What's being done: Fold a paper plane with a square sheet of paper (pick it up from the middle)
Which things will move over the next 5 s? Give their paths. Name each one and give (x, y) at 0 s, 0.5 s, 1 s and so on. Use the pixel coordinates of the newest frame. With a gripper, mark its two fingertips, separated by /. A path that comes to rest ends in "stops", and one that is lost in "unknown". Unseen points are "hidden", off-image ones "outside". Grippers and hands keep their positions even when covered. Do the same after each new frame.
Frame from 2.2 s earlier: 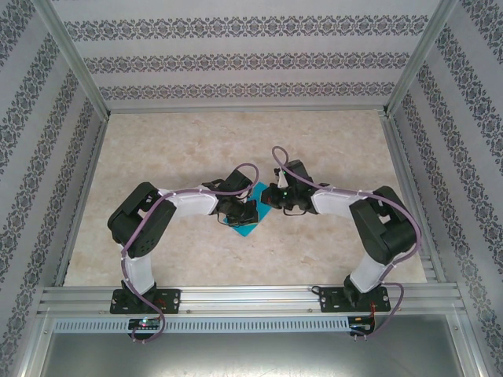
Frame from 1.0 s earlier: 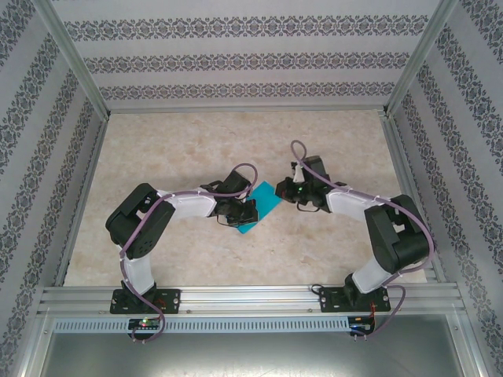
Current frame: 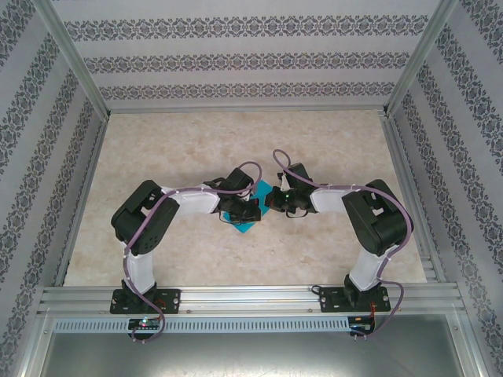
robot's left gripper: (259, 220)/(259, 220) (254, 226)/(254, 226) (247, 233)/(248, 233) (259, 205)/(260, 205) (255, 216)/(256, 216) (248, 226)/(249, 226) (233, 229)/(236, 228) (193, 205)/(210, 194) (183, 210)/(204, 196) stops
robot's right gripper: (266, 204)/(266, 204) (266, 204)/(266, 204) (265, 203)/(265, 203) (264, 202)/(264, 202) (263, 200)/(263, 200) (262, 201)/(262, 201) (266, 195)/(266, 195) (244, 195)/(252, 195) (225, 207)/(234, 206) (243, 228)/(253, 222) (237, 223)/(261, 214)

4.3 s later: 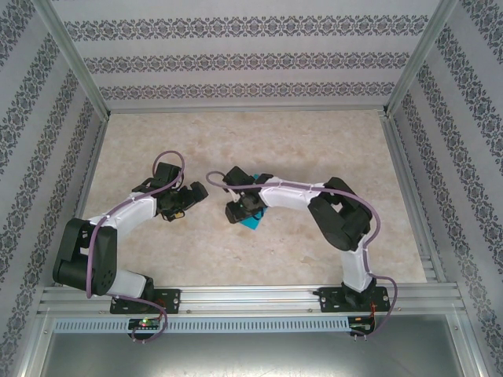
robot's left gripper: (182, 210)/(203, 196) (184, 212)/(205, 197) (184, 212)/(206, 198) (184, 213)/(205, 200) (186, 213)/(207, 199) (192, 212)/(211, 198) (192, 212)/(211, 198) (197, 213)/(216, 199) (204, 211)/(221, 197) (212, 211)/(227, 199) (240, 214)/(241, 213)
robot's right gripper: (233, 218)/(242, 214) (242, 222)/(260, 214) (238, 223)/(262, 217) (242, 224)/(265, 220) (246, 223)/(266, 220) (246, 222)/(266, 220) (247, 225)/(264, 220) (247, 222)/(264, 220) stops

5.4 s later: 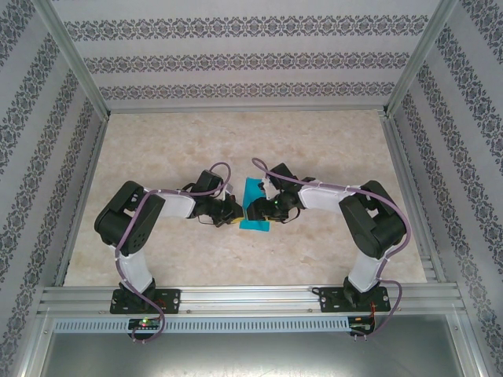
robot's left gripper: (244, 218)/(245, 218) (245, 218)/(245, 218) (245, 218)/(246, 217) (251, 218)/(251, 218) (254, 212)/(255, 212) (257, 206)/(258, 206) (257, 209)/(257, 209) (257, 209)/(257, 209) (258, 209)/(258, 209) (255, 207)/(256, 207) (257, 205)/(258, 204)
robot's right gripper: (250, 219)/(263, 220) (251, 208)/(263, 210) (259, 215)/(265, 216) (259, 214)/(264, 215) (261, 214)/(263, 214) (266, 212)/(268, 212) (267, 201)/(275, 204) (262, 209)/(268, 211) (266, 209)/(266, 209) stops

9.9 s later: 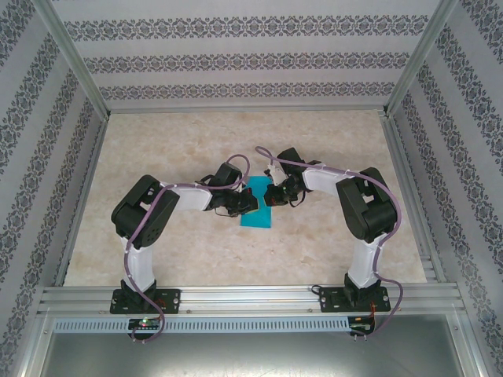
robot's right gripper: (267, 204)/(267, 204) (267, 204)/(268, 204) (270, 197)/(273, 197) (262, 216)/(262, 216) (263, 222)/(263, 222) (265, 223)/(265, 223) (262, 217)/(262, 217) (263, 220)/(263, 220) (269, 227)/(269, 227) (268, 218)/(268, 218) (264, 220)/(264, 220)

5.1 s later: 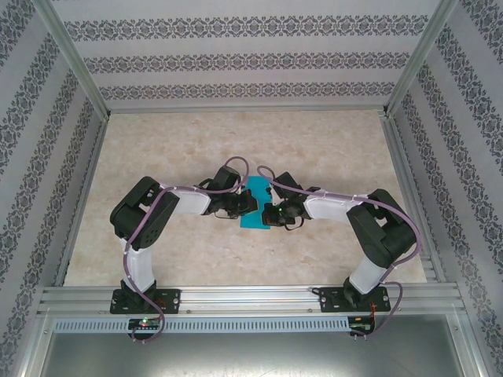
robot's left gripper: (256, 210)/(257, 209) (257, 209)/(257, 209) (255, 208)/(256, 208) (262, 218)/(262, 218) (263, 219)/(264, 218) (261, 217)/(262, 217) (249, 204)/(249, 204) (233, 190)/(233, 190) (251, 206)/(251, 206) stops

